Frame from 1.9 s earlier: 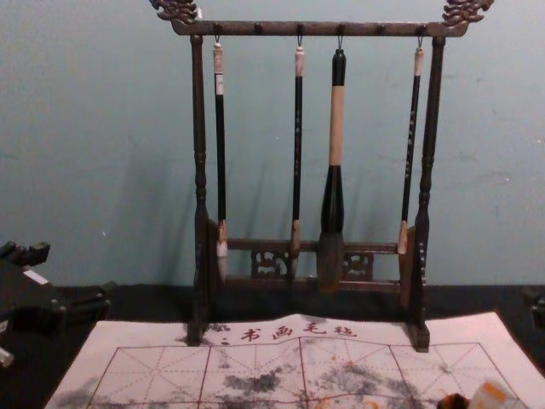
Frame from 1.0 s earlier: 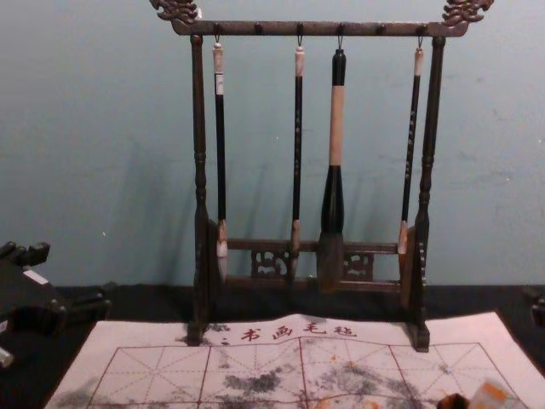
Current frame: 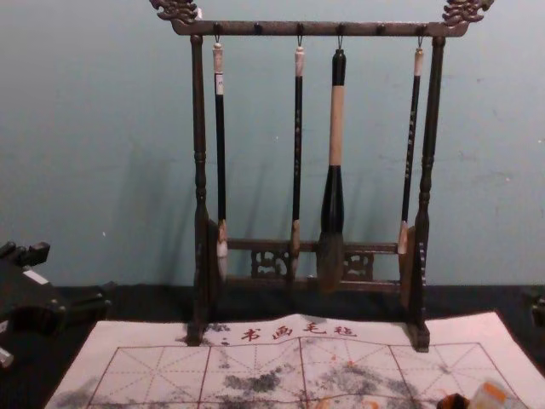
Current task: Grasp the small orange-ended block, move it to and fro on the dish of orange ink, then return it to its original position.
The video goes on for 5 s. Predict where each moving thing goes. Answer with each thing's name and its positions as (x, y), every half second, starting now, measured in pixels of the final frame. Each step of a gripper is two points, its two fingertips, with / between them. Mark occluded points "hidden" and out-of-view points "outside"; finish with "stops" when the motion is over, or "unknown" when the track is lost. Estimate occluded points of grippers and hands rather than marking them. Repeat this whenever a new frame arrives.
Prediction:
right gripper: (536, 317)/(526, 296) (535, 327)/(524, 303) (542, 376)/(526, 342) (543, 396)/(528, 357) (542, 404)/(516, 363) (532, 407)/(502, 371) (530, 407)/(502, 376) (522, 407)/(498, 379) (500, 407)/(492, 386) (483, 406)/(494, 392) (484, 405)/(495, 391)

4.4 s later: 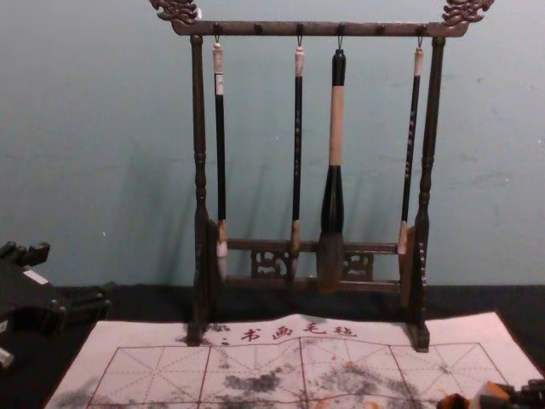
small orange-ended block: (485, 400) (486, 400) (486, 399) (486, 396) (485, 367) (457, 344) (406, 367) (376, 391) hidden hidden hidden
right gripper: (483, 406)/(494, 392) (483, 405)/(495, 391) (484, 403)/(495, 390) (485, 398)/(497, 384) (490, 360)/(503, 346) (464, 334)/(478, 320) (409, 362)/(424, 343) (363, 398)/(372, 384) (337, 407)/(337, 407) (325, 407)/(329, 407) (315, 407)/(320, 407)

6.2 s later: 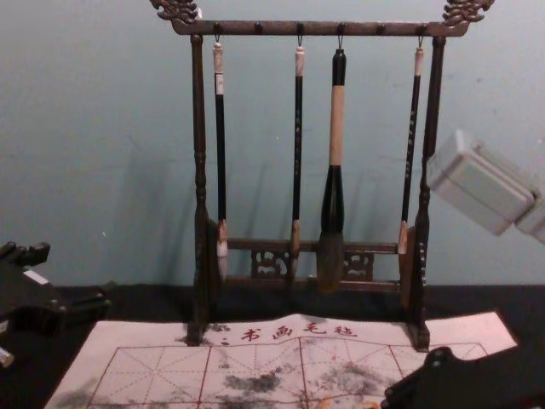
small orange-ended block: hidden hidden (333, 406) (358, 406) hidden hidden (336, 405) (340, 404) hidden hidden hidden
right gripper: (354, 407)/(359, 407) (337, 407)/(342, 407) (331, 407)/(336, 403) (354, 407)/(358, 400) (365, 407)/(369, 407) (336, 407)/(340, 407) (334, 407)/(339, 400) (348, 407)/(352, 400) (357, 407)/(361, 407) (348, 407)/(353, 405) (346, 407)/(353, 393)

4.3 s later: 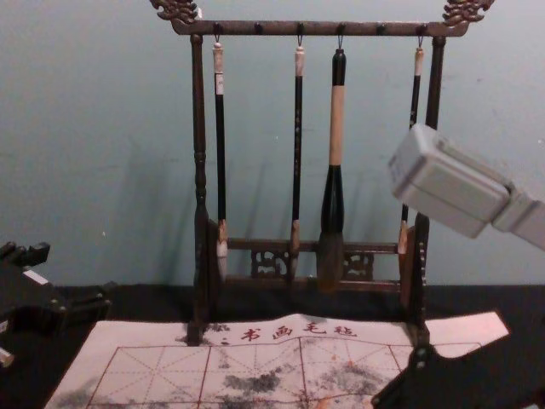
small orange-ended block: hidden hidden (352, 400) (378, 394) (452, 366) (479, 365) (488, 372) (487, 382) (484, 390) (481, 395) (479, 397)
right gripper: (349, 407)/(353, 407) (347, 407)/(353, 398) (345, 407)/(353, 387) (376, 396)/(386, 372) (454, 354)/(468, 331) (480, 353)/(494, 334) (490, 359)/(504, 339) (487, 372)/(501, 351) (482, 387)/(495, 365) (476, 397)/(488, 375) (473, 400)/(485, 379)

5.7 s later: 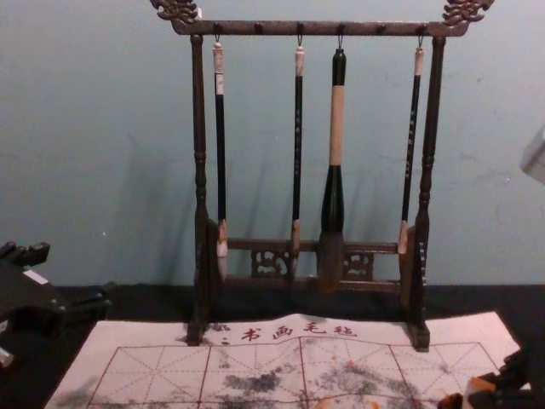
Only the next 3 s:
right gripper: (472, 401)/(484, 381) (485, 407)/(476, 371) (508, 407)/(481, 360) (452, 320)/(489, 264) outside outside outside

